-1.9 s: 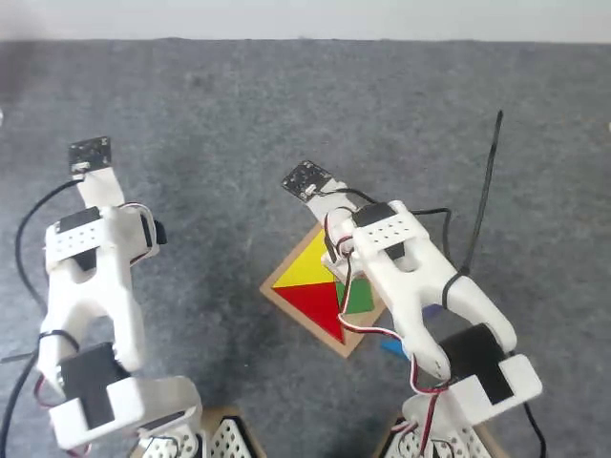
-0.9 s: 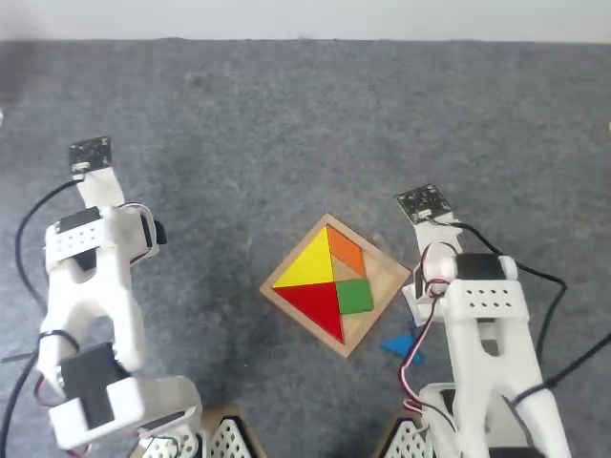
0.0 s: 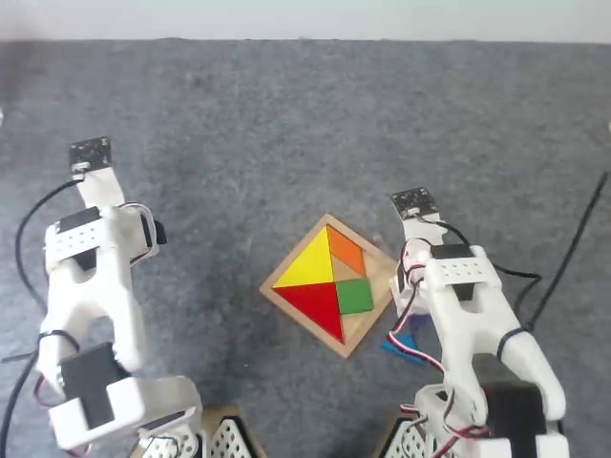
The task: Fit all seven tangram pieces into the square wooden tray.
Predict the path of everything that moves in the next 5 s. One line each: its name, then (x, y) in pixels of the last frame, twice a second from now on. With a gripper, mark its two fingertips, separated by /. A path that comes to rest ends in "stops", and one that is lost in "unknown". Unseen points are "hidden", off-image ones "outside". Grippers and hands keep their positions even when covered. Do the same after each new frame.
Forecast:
purple triangle: (422, 310) (425, 343) (419, 350) (410, 346) (408, 326) (406, 330) (403, 343) (401, 357) (402, 376) (403, 379) (412, 378)
blue triangle: (404, 348) (394, 375) (390, 377) (385, 376) (386, 373) (384, 379) (383, 380) (381, 381) (373, 384) stops
right gripper: (411, 309)/(427, 304) (418, 309)/(433, 304) (427, 335)/(438, 324) (417, 350)/(426, 335) (418, 330)/(430, 319) (419, 324)/(433, 315) (406, 334)/(420, 324) (393, 343)/(408, 334) (394, 356)/(409, 346) (400, 378)/(404, 362) (411, 365)/(416, 349)

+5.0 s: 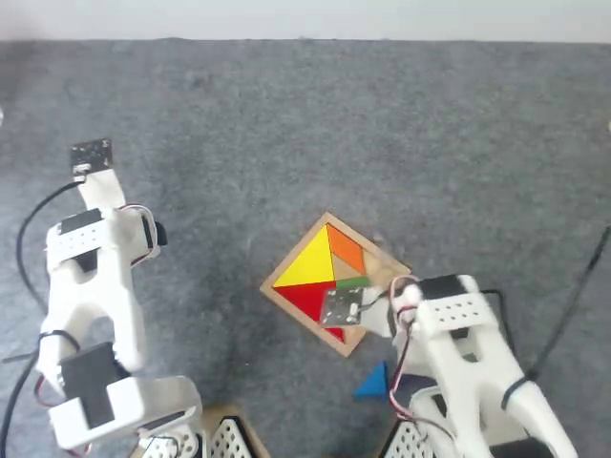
purple triangle: (412, 378) (431, 349) (433, 349) hidden hidden hidden (461, 321) (467, 314) hidden hidden hidden
right gripper: (411, 365)/(416, 349) (431, 344)/(438, 328) (433, 348)/(439, 331) (434, 350)/(441, 333) (441, 336)/(449, 320) (457, 339)/(464, 321) (467, 333)/(474, 314) (467, 314)/(476, 297) (464, 323)/(472, 305) (462, 331)/(468, 313) (484, 331)/(491, 313)

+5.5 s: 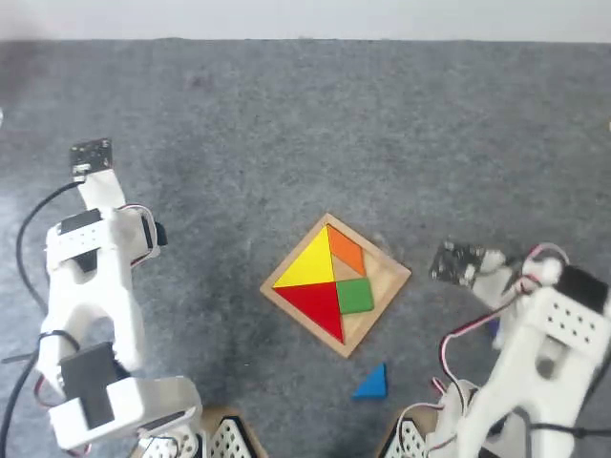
right gripper: (505, 331)/(514, 313) (504, 348)/(513, 329) (503, 364)/(511, 346) (501, 371)/(510, 353) (498, 364)/(508, 346) (498, 350)/(511, 331) (500, 338)/(515, 316) (496, 346)/(511, 324) (499, 340)/(513, 317) (502, 332)/(515, 308) (502, 331)/(515, 306)

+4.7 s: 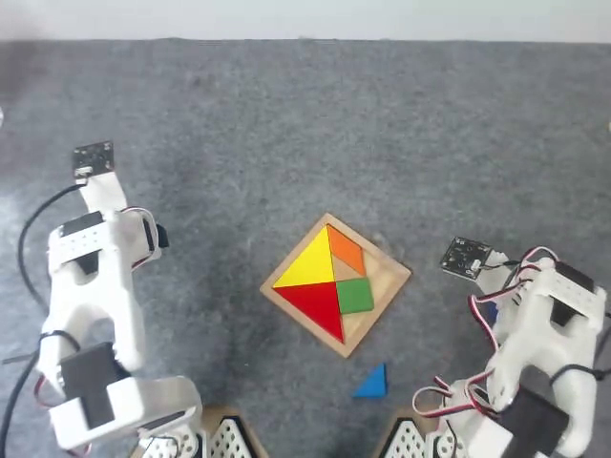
purple triangle: (504, 316) (504, 316) (501, 322) (497, 331) (496, 330) hidden hidden hidden hidden hidden (362, 292)
right gripper: (502, 331)/(515, 306) (504, 328)/(516, 304) (506, 328)/(517, 306) (502, 342)/(512, 322) (494, 354)/(503, 336) (497, 347)/(506, 331) (480, 321)/(490, 306) (421, 291)/(432, 277) (380, 282)/(393, 270) (371, 274)/(385, 262) (367, 271)/(381, 260)

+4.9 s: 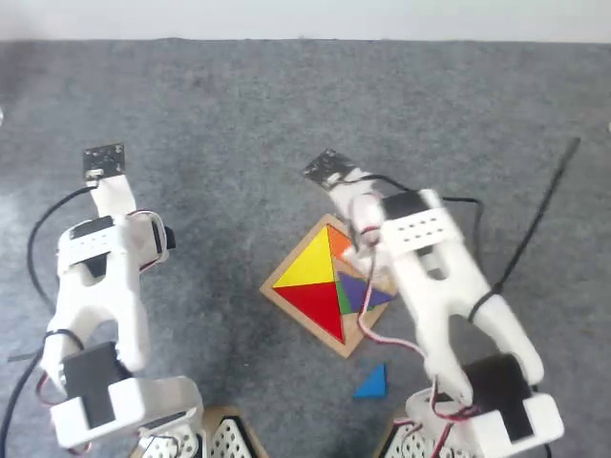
purple triangle: (362, 292) (362, 292) (345, 301) (335, 303) hidden hidden (312, 281) (312, 265) (330, 268) (334, 272) (336, 273)
orange parallelogram: (346, 250) (346, 250) hidden hidden hidden hidden hidden hidden hidden hidden (356, 257)
right gripper: (364, 267)/(378, 256) (380, 287)/(394, 276) (362, 301)/(373, 288) (350, 302)/(361, 289) (334, 314)/(342, 300) (313, 296)/(323, 282) (305, 274)/(318, 262) (307, 255)/(320, 244) (323, 255)/(337, 244) (335, 258)/(349, 248) (352, 258)/(366, 249)

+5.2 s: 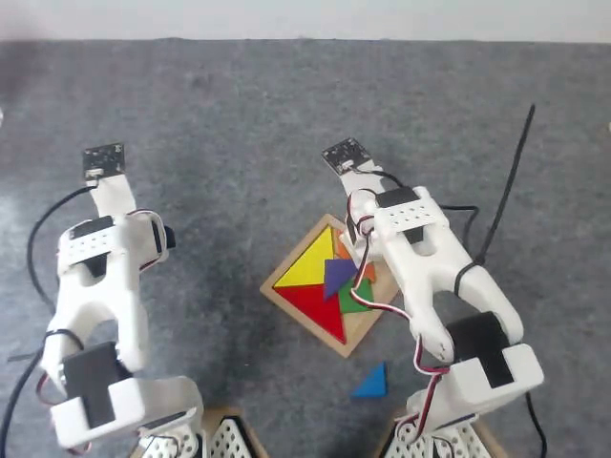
purple triangle: (337, 274) (336, 275) (337, 274) (336, 274) (335, 275) (335, 275) (331, 276) (327, 279) (326, 279) hidden hidden
right gripper: (359, 258)/(373, 249) (360, 264)/(375, 255) (367, 264)/(381, 255) (365, 263)/(379, 254) (357, 259)/(372, 250) (353, 258)/(367, 248) (352, 278)/(366, 268) (346, 288)/(359, 276) (336, 290)/(349, 277) (322, 293)/(334, 280) (308, 297)/(319, 283)

